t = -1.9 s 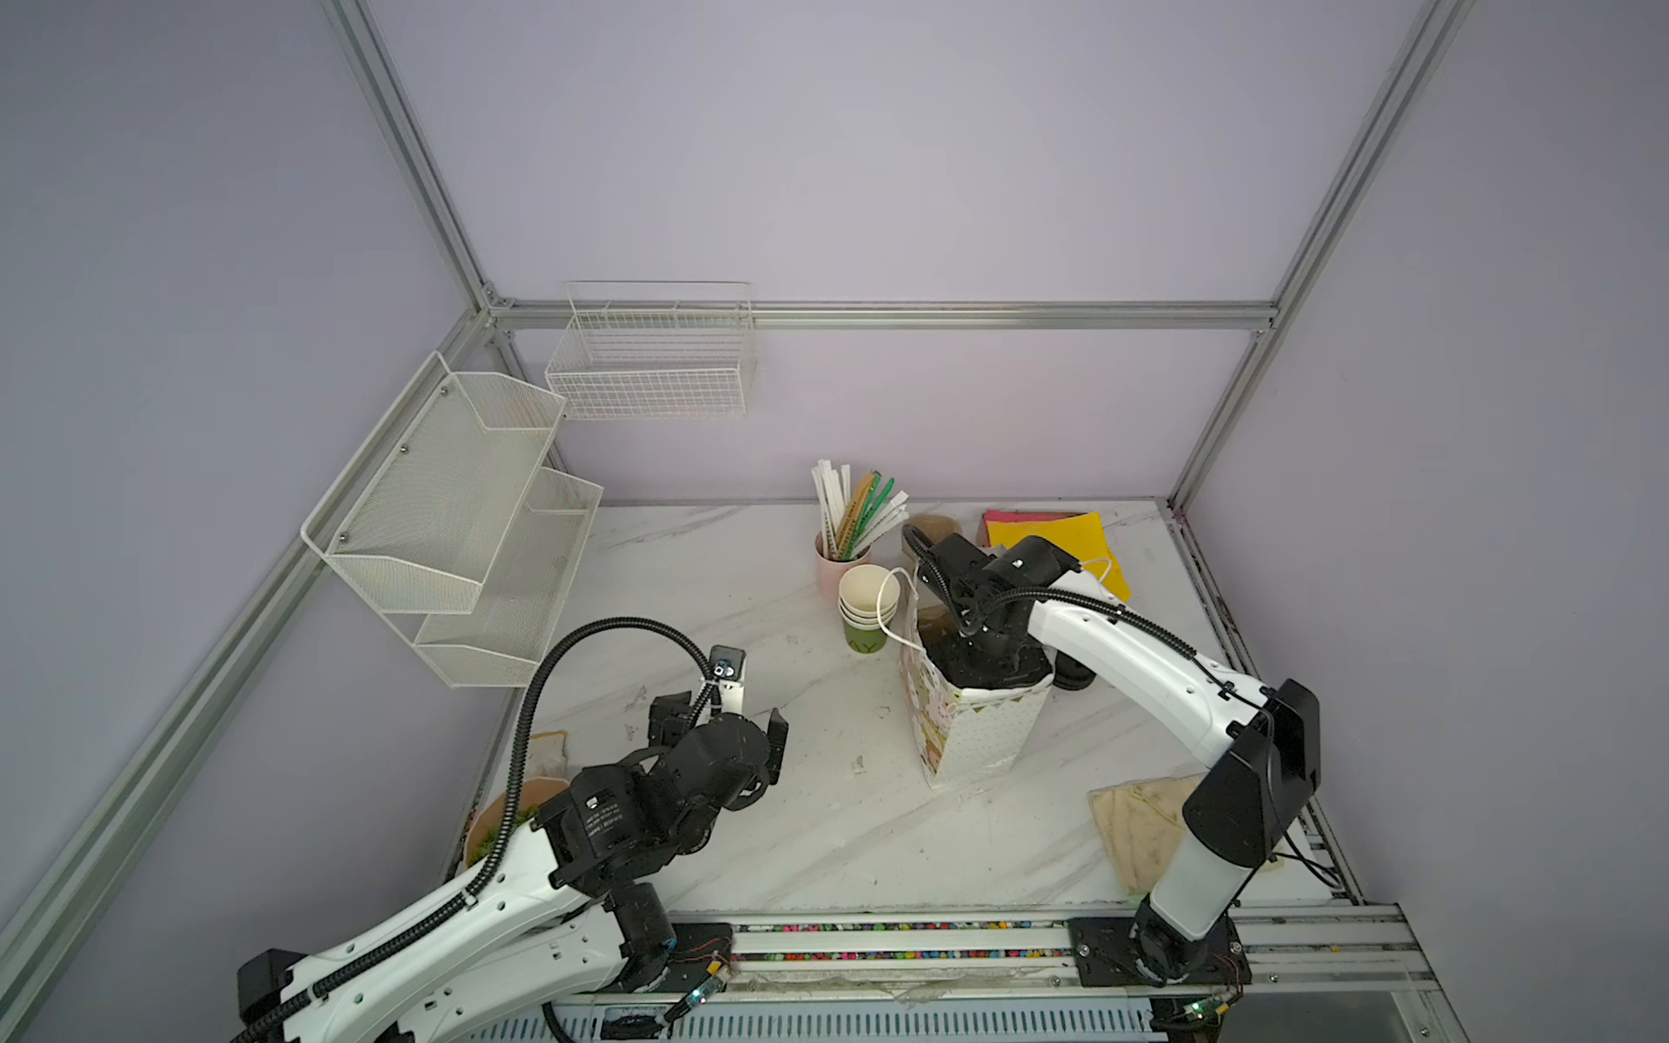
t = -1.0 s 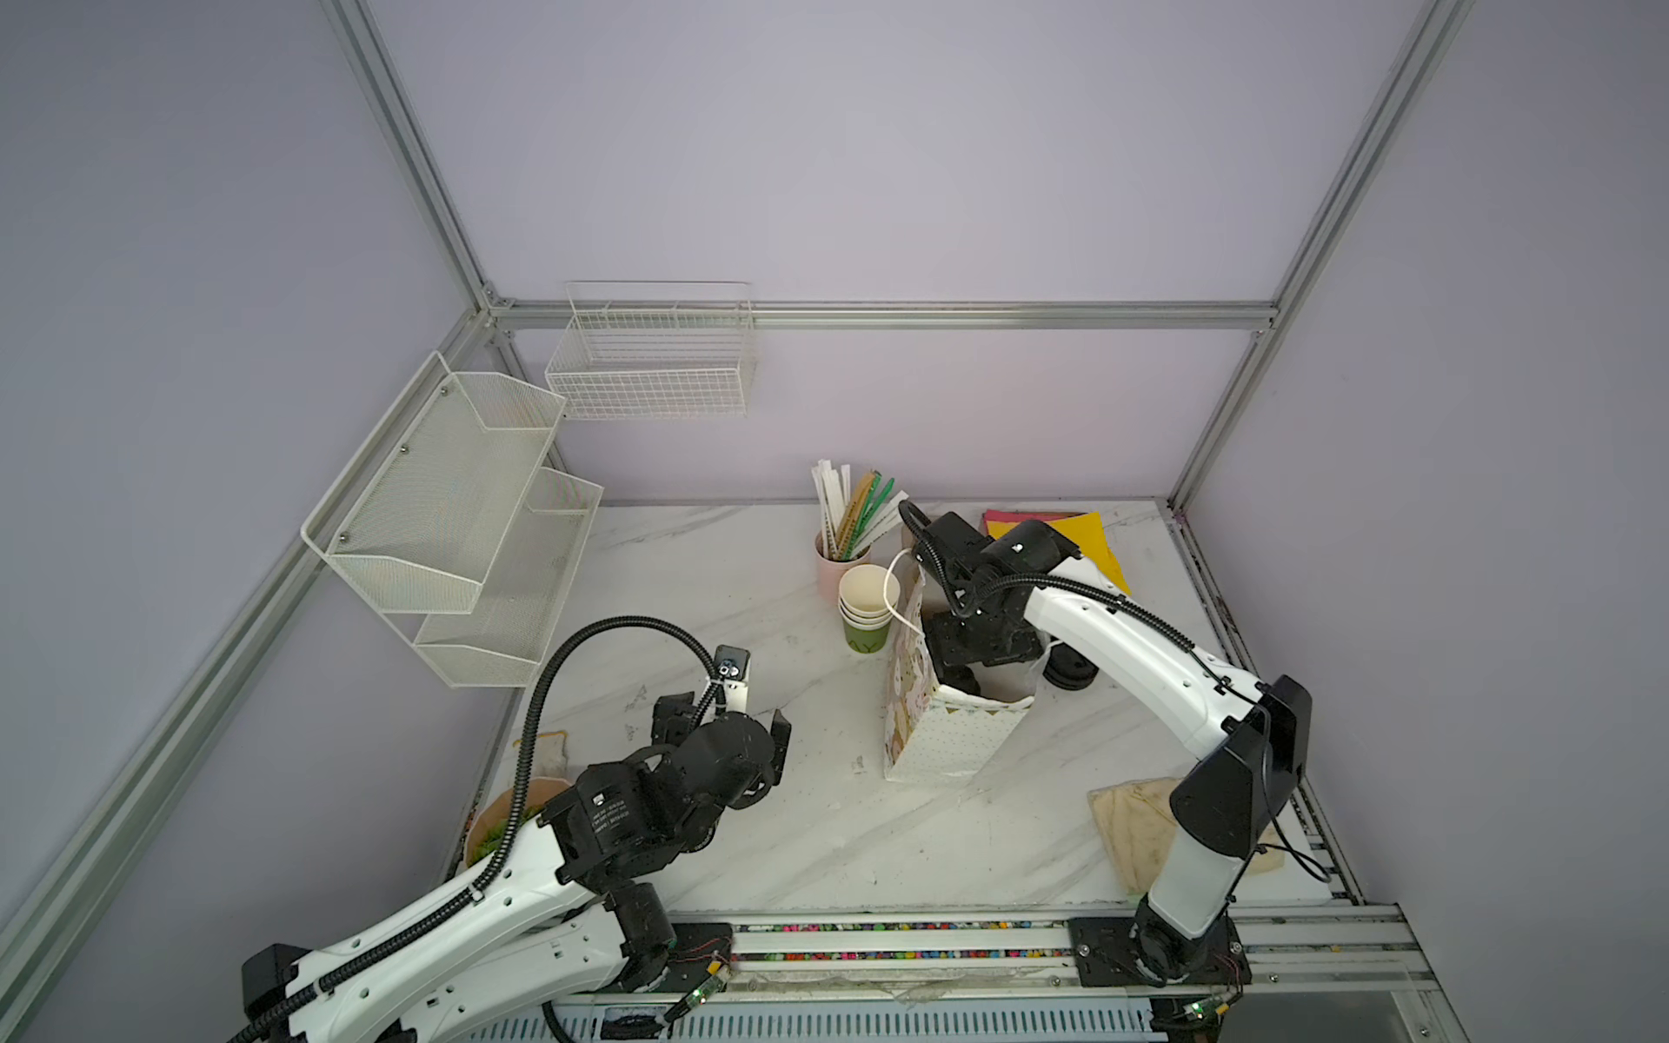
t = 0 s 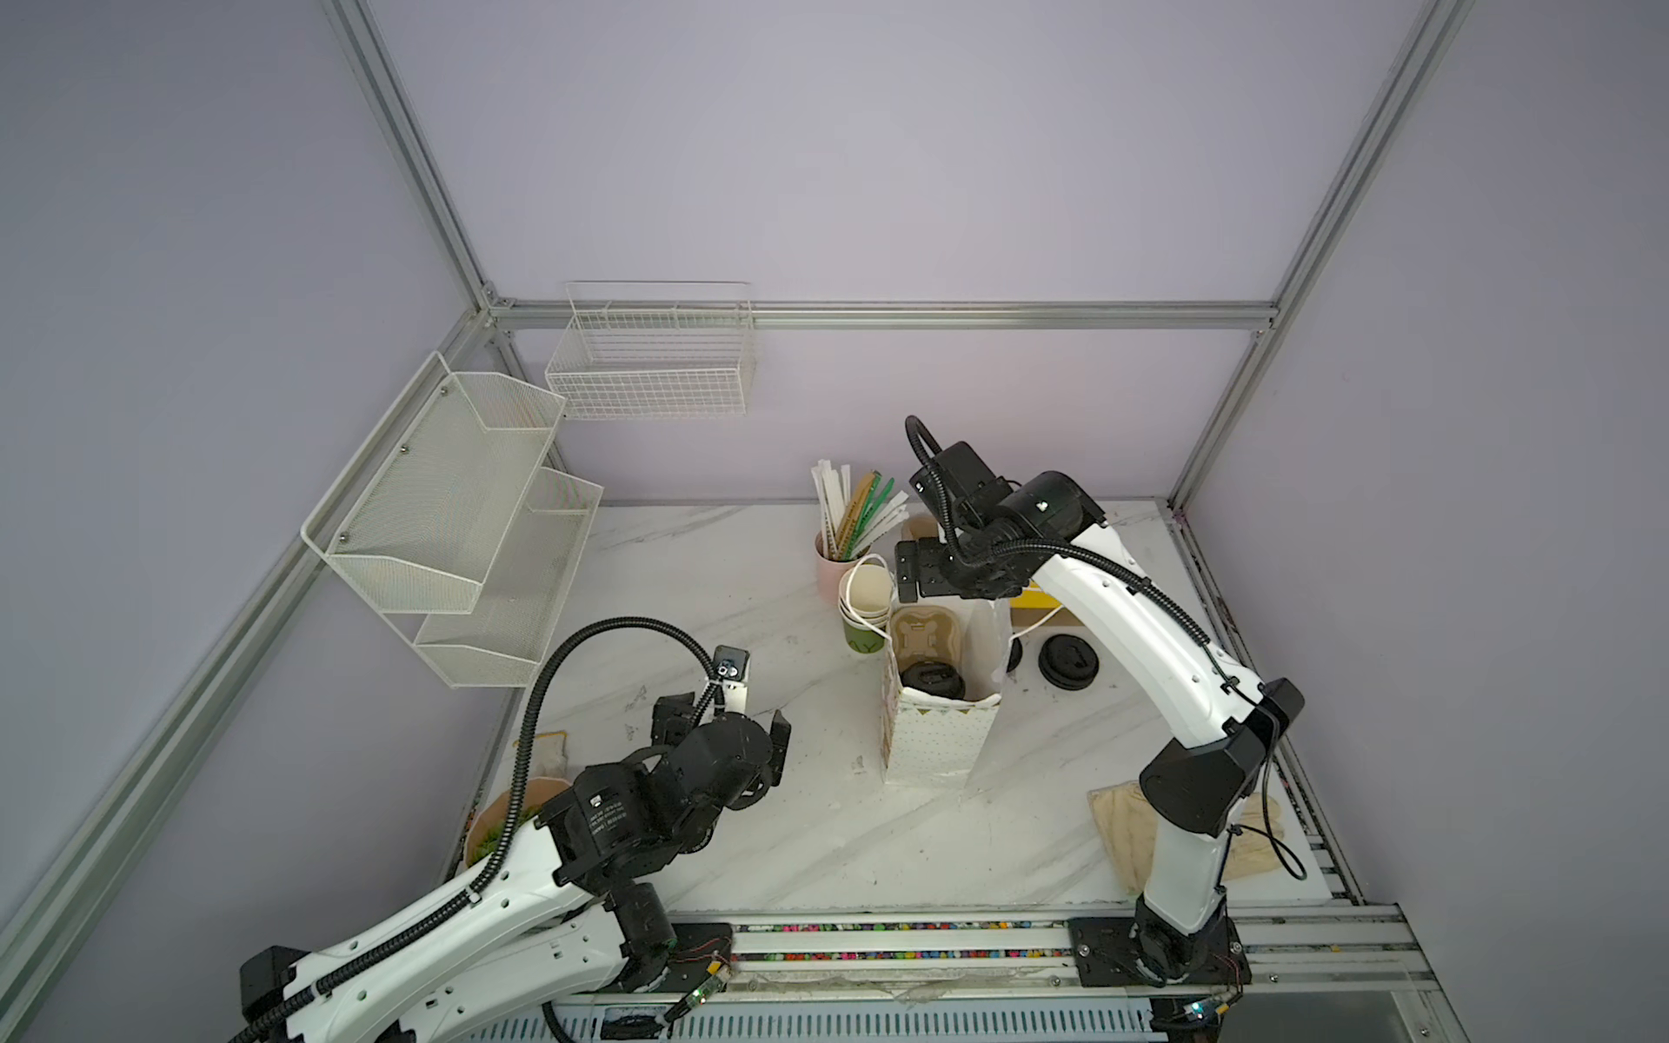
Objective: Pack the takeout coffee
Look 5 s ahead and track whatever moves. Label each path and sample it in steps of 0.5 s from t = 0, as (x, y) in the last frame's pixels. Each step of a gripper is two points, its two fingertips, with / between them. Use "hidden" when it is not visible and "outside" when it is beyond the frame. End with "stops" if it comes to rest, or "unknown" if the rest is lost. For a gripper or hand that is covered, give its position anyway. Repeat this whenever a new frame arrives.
robot's left gripper: (697, 698)/(776, 715) (702, 696)/(781, 713) (719, 685)/(795, 707) (736, 606)/(805, 617) (771, 511)/(823, 511) (802, 488)/(834, 487) (804, 478)/(828, 477) (812, 474)/(831, 474) (820, 470)/(824, 470) (811, 473)/(832, 474) (822, 487)/(825, 487)
robot's right gripper: (902, 584)/(973, 582) (898, 543)/(971, 544) (938, 493)/(1015, 500) (1006, 493)/(1083, 504) (1011, 534)/(1080, 536) (1017, 551)/(1082, 549) (1019, 556)/(1082, 553) stops

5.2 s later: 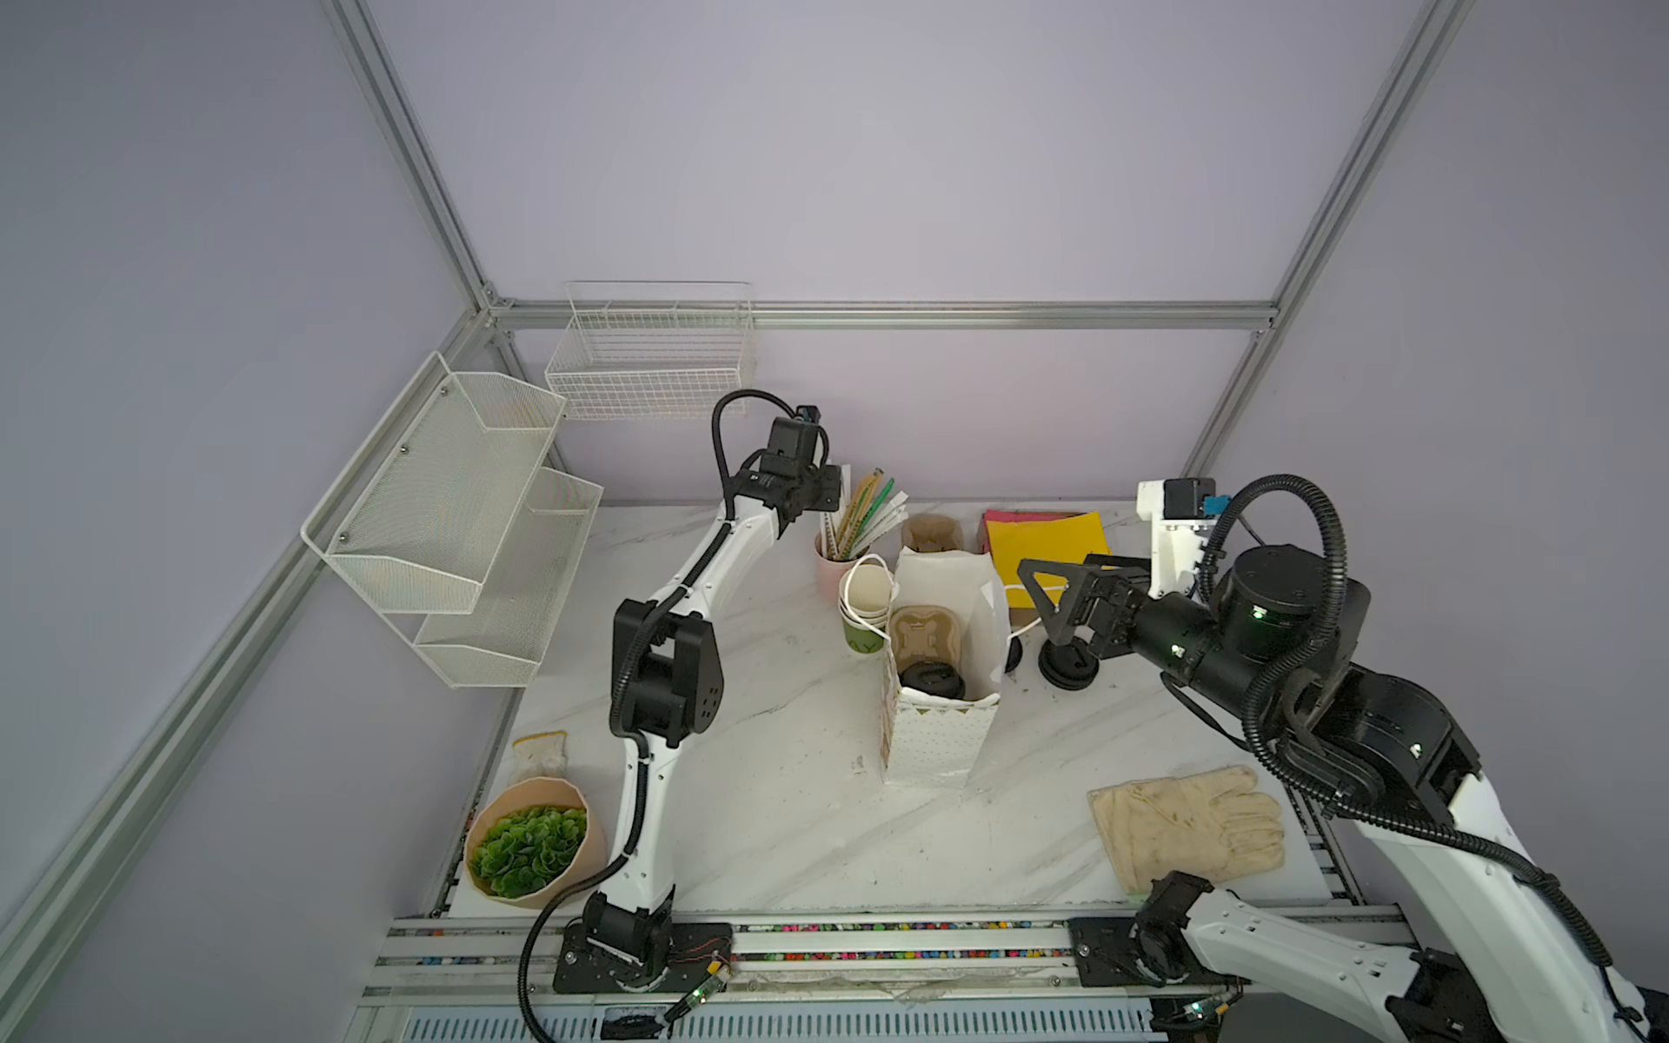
white wrapped straw: (829, 508) (829, 503) (814, 469) (857, 445) (919, 545) (942, 590) (944, 597) stops
robot's left gripper: (822, 481)/(824, 481) (821, 474)/(822, 474) (798, 405)/(800, 405) (837, 371)/(839, 371) (920, 502)/(922, 503) (943, 542)/(945, 542) (926, 536)/(958, 551) (872, 474)/(935, 506) (735, 532)/(811, 564) (714, 604)/(787, 632) (712, 617)/(784, 644)
robot's right gripper: (1019, 566)/(1082, 561) (1021, 566)/(1083, 561) (1022, 561)/(1086, 559) (1038, 540)/(1107, 559) (1035, 536)/(1103, 561) (1044, 550)/(1110, 574) (1038, 554)/(1105, 577) (1038, 519)/(1105, 548) (976, 508)/(1026, 525) (961, 534)/(996, 540) (965, 545)/(981, 548)

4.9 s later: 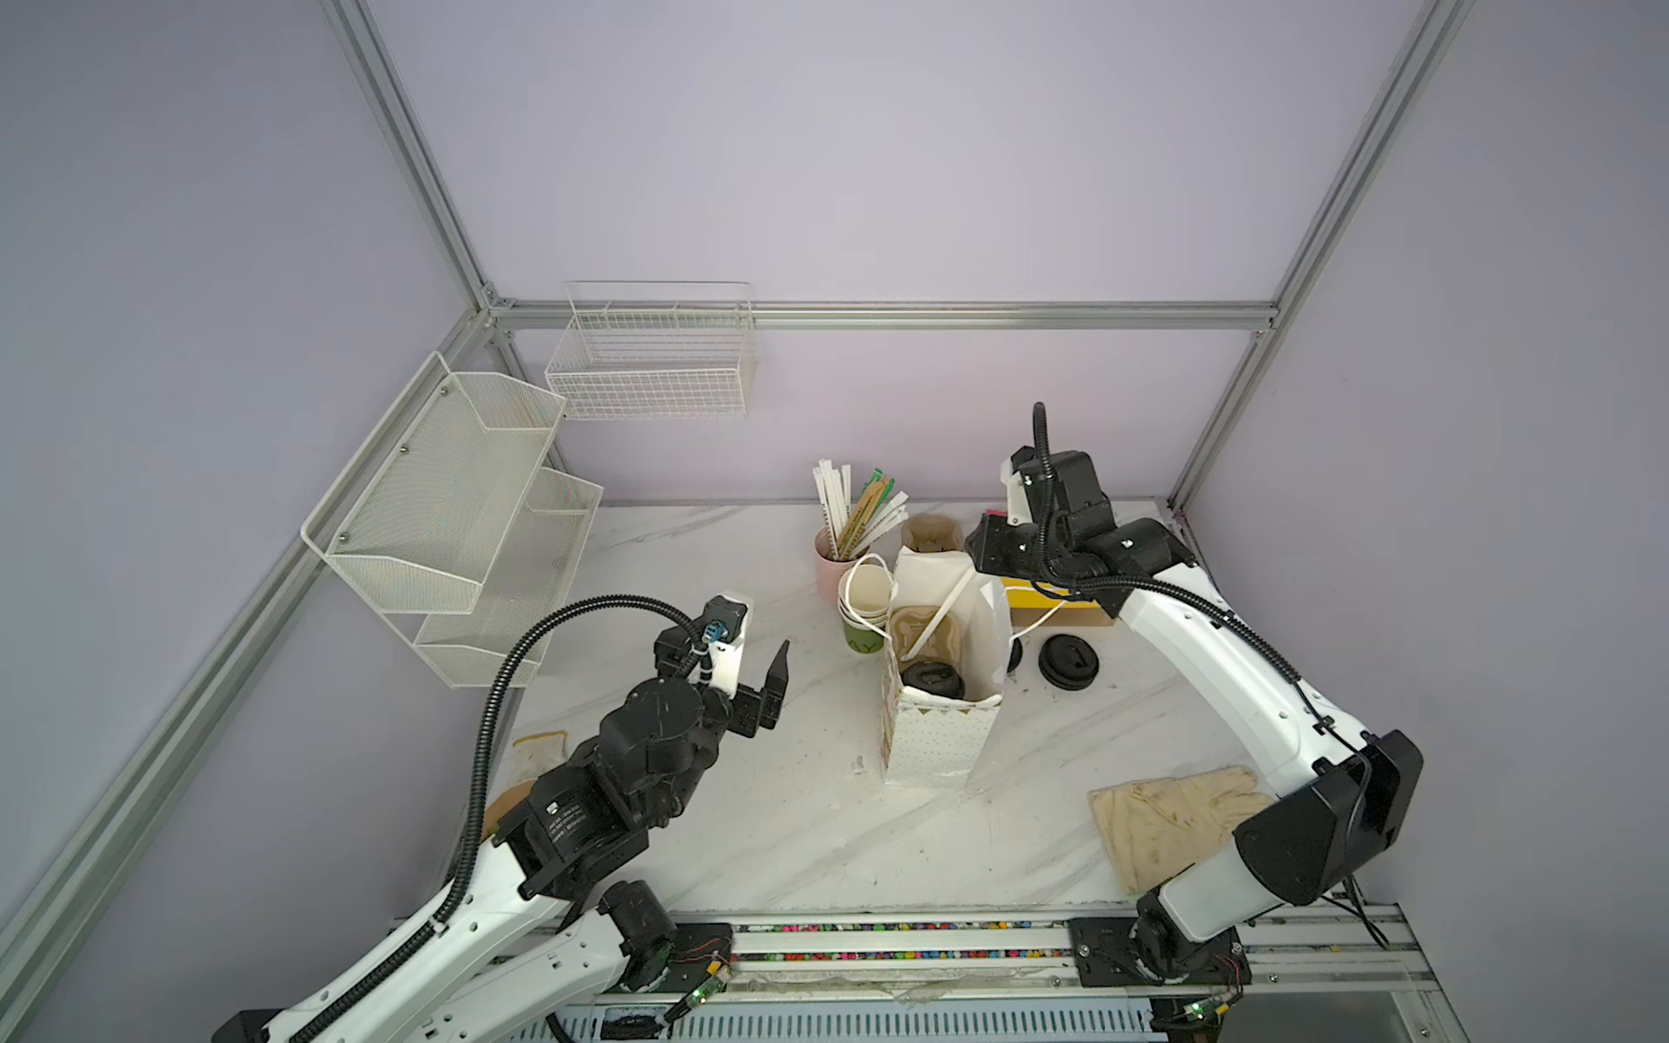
white wrapped straw: (944, 605) (942, 607) (935, 606) (930, 611) (934, 628) (947, 635) stops
robot's right gripper: (964, 544)/(983, 547) (974, 548)/(976, 548) (984, 529)/(986, 529) (946, 559)/(948, 559) (943, 596)/(946, 596) (935, 582)/(960, 579) (1005, 500)/(1063, 511) (1056, 520)/(1110, 549) (1026, 551)/(1071, 575) (1025, 567)/(1059, 584) (1033, 570)/(1045, 576)

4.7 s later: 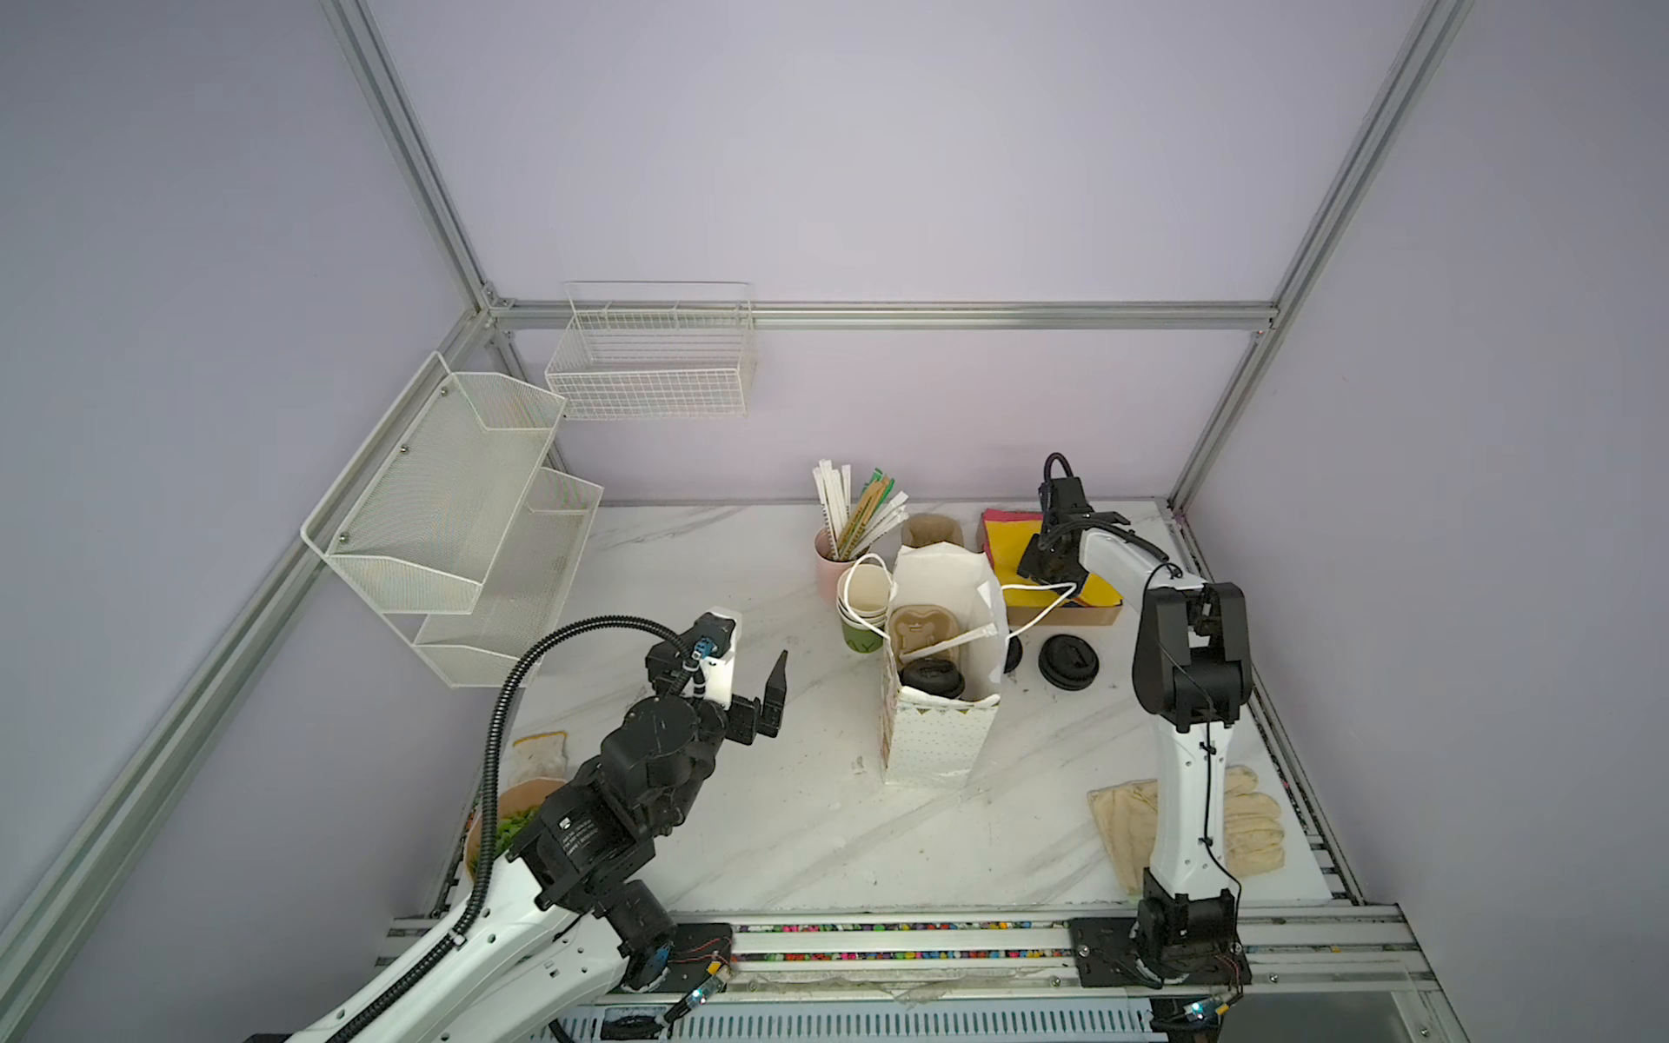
yellow napkin: (1051, 563) (1050, 561) (1048, 558) (1055, 553) (1063, 539) (1100, 458) (981, 488) (926, 553) (939, 618) stops
robot's right gripper: (1027, 570)/(1054, 583) (1036, 571)/(1044, 575) (1040, 564)/(1046, 568) (1048, 560)/(1050, 560) (1062, 543)/(1063, 544) (1118, 454)/(1120, 455) (999, 509)/(1001, 510) (945, 576)/(947, 576) (938, 636)/(940, 637) (934, 604)/(960, 612) (904, 592)/(925, 597)

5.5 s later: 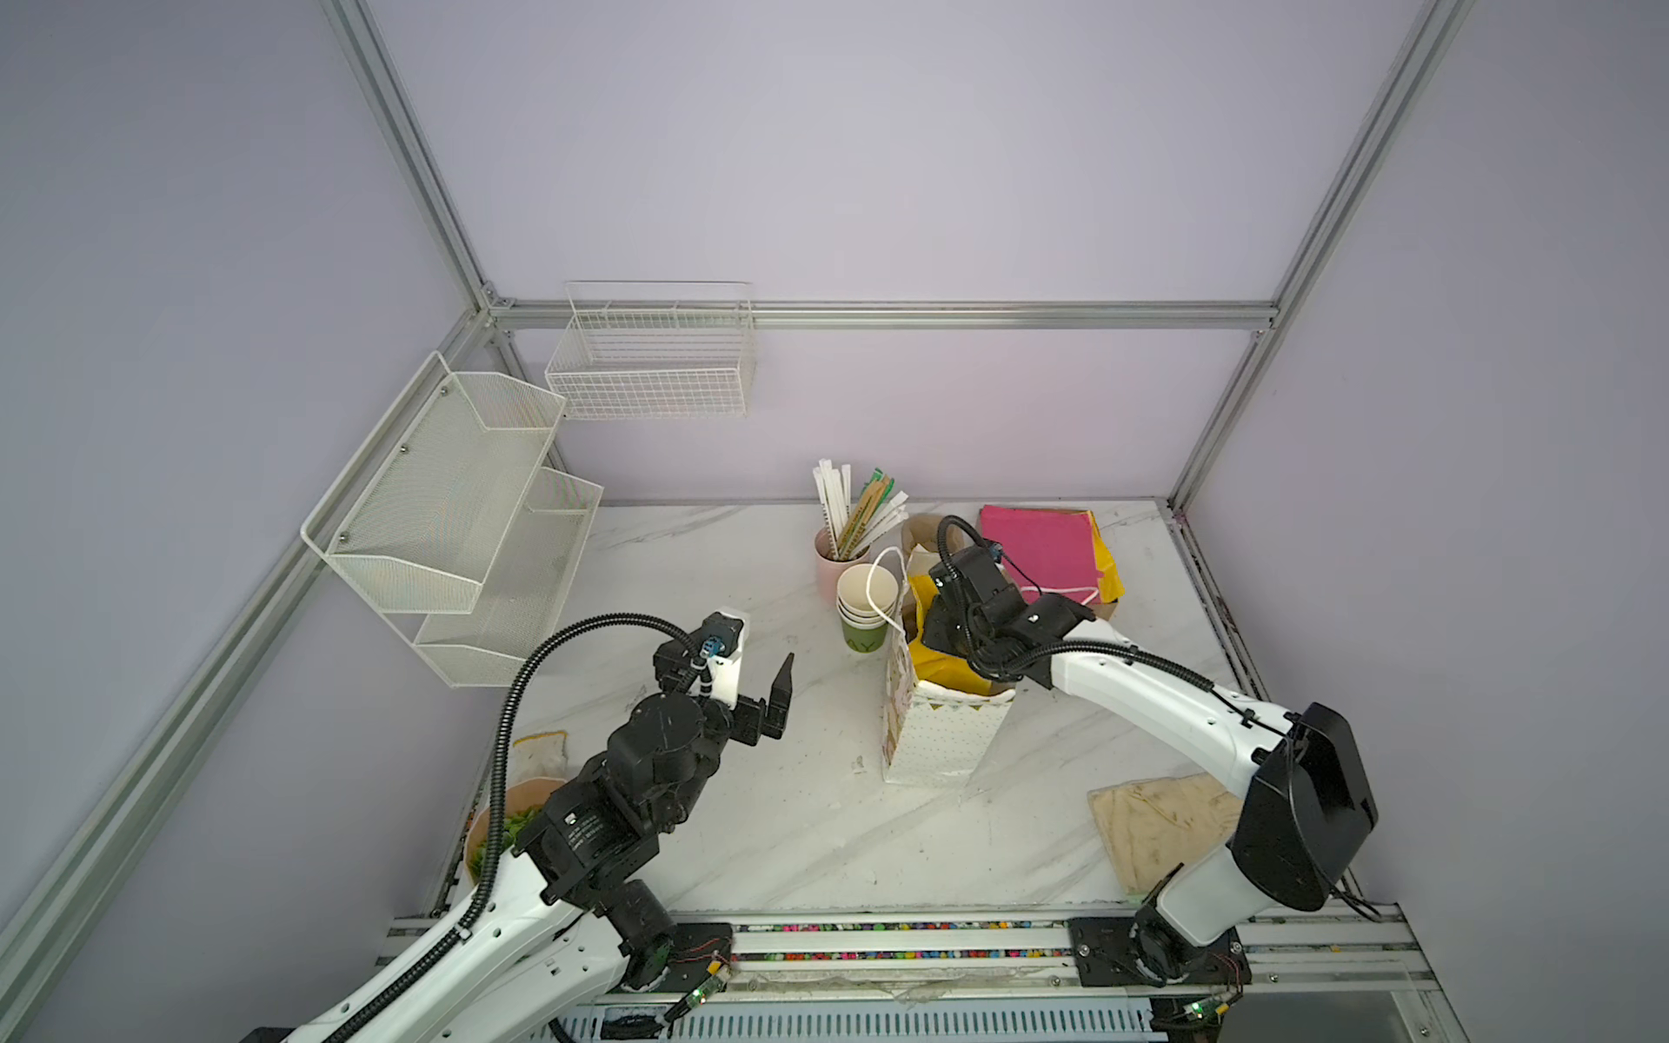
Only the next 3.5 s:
robot's left gripper: (711, 629)/(789, 656) (710, 631)/(788, 657) (689, 631)/(770, 645) (644, 636)/(722, 631) (630, 649)/(700, 634) (613, 649)/(680, 631) (623, 644)/(688, 632) (625, 639)/(690, 627)
robot's right gripper: (935, 624)/(947, 627) (929, 537)/(971, 552) (1062, 471)/(1127, 509) (1138, 534)/(1193, 578) (1124, 598)/(1183, 630) (1105, 605)/(1165, 628) (1086, 596)/(1147, 613) (1082, 593)/(1144, 609)

